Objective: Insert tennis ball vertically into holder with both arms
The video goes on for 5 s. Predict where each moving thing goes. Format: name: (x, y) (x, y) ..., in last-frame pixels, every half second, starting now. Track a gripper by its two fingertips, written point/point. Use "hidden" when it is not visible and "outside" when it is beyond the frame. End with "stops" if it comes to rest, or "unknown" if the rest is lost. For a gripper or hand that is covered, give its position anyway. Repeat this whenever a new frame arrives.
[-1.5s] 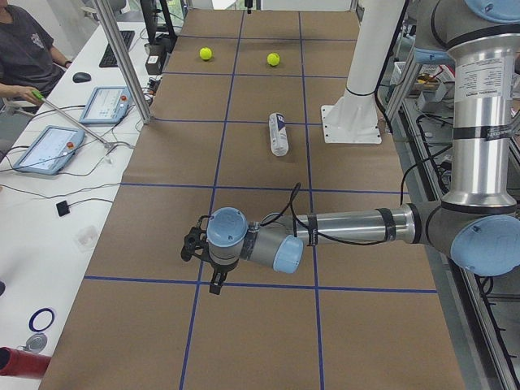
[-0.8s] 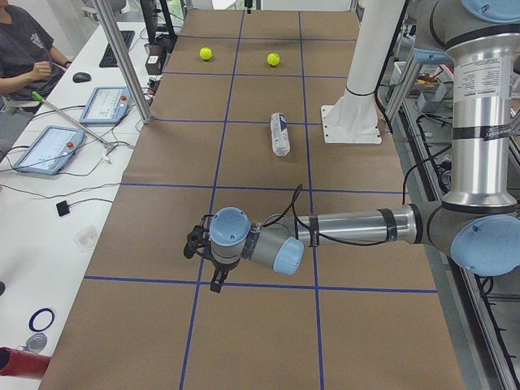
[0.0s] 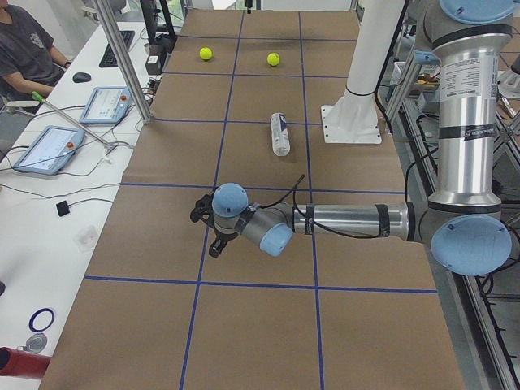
robot's left gripper: (216, 243)/(232, 223) (209, 190)/(229, 177) (220, 154)/(240, 146) (238, 134)/(256, 129) (247, 122)/(265, 121) (260, 114)/(279, 114) (267, 110)/(285, 112) (268, 111)/(285, 113) (268, 112)/(285, 114) stops

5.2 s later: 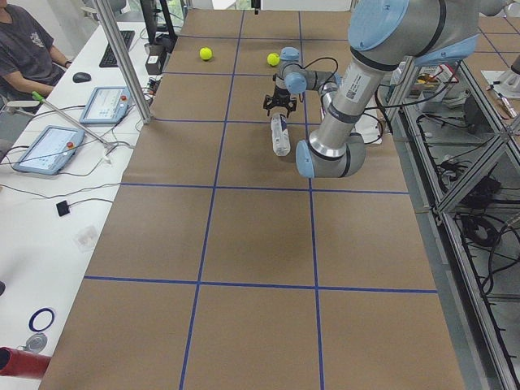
clear tennis ball can: (279, 134) (279, 134) (279, 134) (279, 134) (279, 134) (278, 133) (275, 125) (269, 115) (256, 102) (243, 89) (239, 84)
robot's left gripper: (269, 116)/(286, 118) (268, 118)/(286, 120) (268, 119)/(285, 121) (268, 120)/(285, 121) (267, 121)/(285, 122) (267, 122)/(284, 123) (268, 121)/(283, 123) (258, 100)/(272, 101) (235, 70)/(250, 70) (224, 56)/(239, 53) (223, 59)/(237, 54)

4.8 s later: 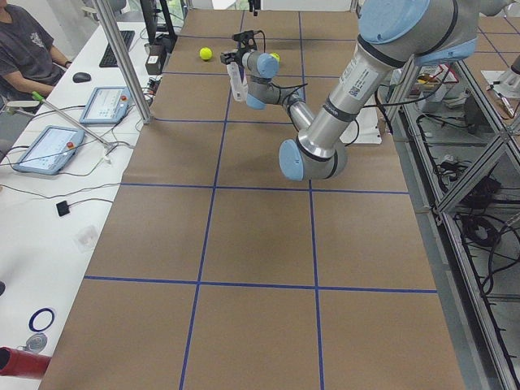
clear tennis ball can: (236, 81) (241, 86) (246, 91) (250, 95) (254, 96) stops
yellow tennis ball: (273, 59) (273, 59) (273, 59) (273, 59) (273, 59) (273, 59) (273, 59) (272, 59) (265, 57) (257, 55) (253, 54)
robot's left gripper: (223, 55)/(237, 51) (225, 66)/(239, 61) (233, 74)/(247, 69) (240, 77)/(254, 73) (245, 78)/(260, 74) (246, 79)/(260, 75) (246, 78)/(260, 75) (246, 79)/(260, 75) (246, 78)/(261, 74) (245, 80)/(259, 76) (245, 82)/(259, 78)
robot's right gripper: (256, 17)/(252, 13) (251, 26)/(248, 22) (252, 37)/(249, 32) (257, 45)/(253, 39) (266, 51)/(263, 45) (271, 60)/(268, 52) (274, 63)/(270, 55) (274, 64)/(271, 57) (273, 63)/(271, 58) (263, 60)/(261, 55) (252, 56)/(252, 51)

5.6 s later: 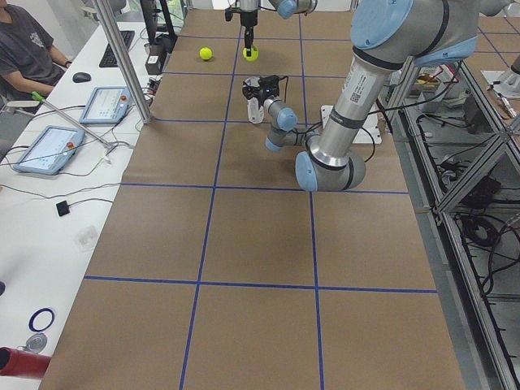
yellow tennis ball: (250, 54) (252, 64) (255, 69) (256, 72) (256, 75) (255, 80) (255, 87) (256, 101) (257, 114) stops
robot's right gripper: (249, 59)/(251, 55) (251, 68)/(253, 63) (254, 72)/(256, 67) (255, 77)/(257, 72) (255, 79)/(257, 73) (254, 79)/(257, 71) (255, 78)/(257, 71) (254, 78)/(257, 70) (252, 72)/(255, 65) (242, 62)/(245, 54) (221, 45)/(223, 35)

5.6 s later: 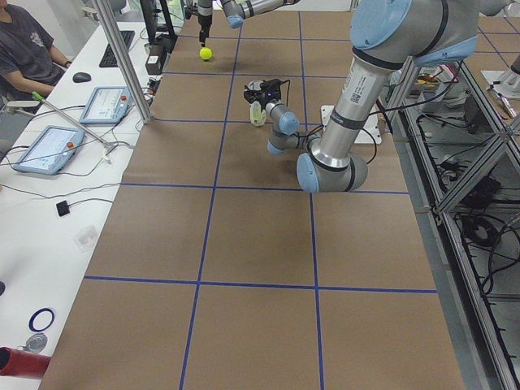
yellow tennis ball: (206, 54) (206, 54) (206, 54) (206, 54) (206, 54) (214, 49) (223, 45) (252, 65) (256, 70) (258, 74) (259, 77)
robot's right gripper: (204, 47)/(208, 38) (202, 55)/(207, 46) (204, 57)/(209, 48) (203, 57)/(208, 48) (203, 57)/(207, 50) (200, 49)/(205, 44) (225, 50)/(232, 46) (247, 66)/(255, 64) (257, 78)/(264, 74) stops

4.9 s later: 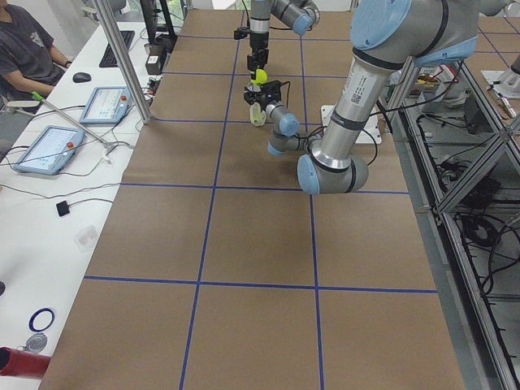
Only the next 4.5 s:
yellow tennis ball: (259, 77) (258, 78) (258, 102) (258, 107) stops
robot's left gripper: (246, 88)/(263, 83) (246, 88)/(263, 83) (246, 88)/(262, 83) (246, 84)/(264, 79) (249, 94)/(267, 88) (241, 104)/(258, 94) (232, 110)/(246, 100) (208, 140)/(219, 134) (180, 171)/(192, 169) (162, 207)/(177, 198)
robot's right gripper: (255, 80)/(261, 76) (253, 81)/(260, 77) (251, 80)/(261, 75) (248, 73)/(258, 69) (244, 69)/(254, 64) (237, 59)/(246, 54) (231, 48)/(237, 41) (227, 43)/(233, 35) (224, 36)/(229, 28) (224, 26)/(226, 17)

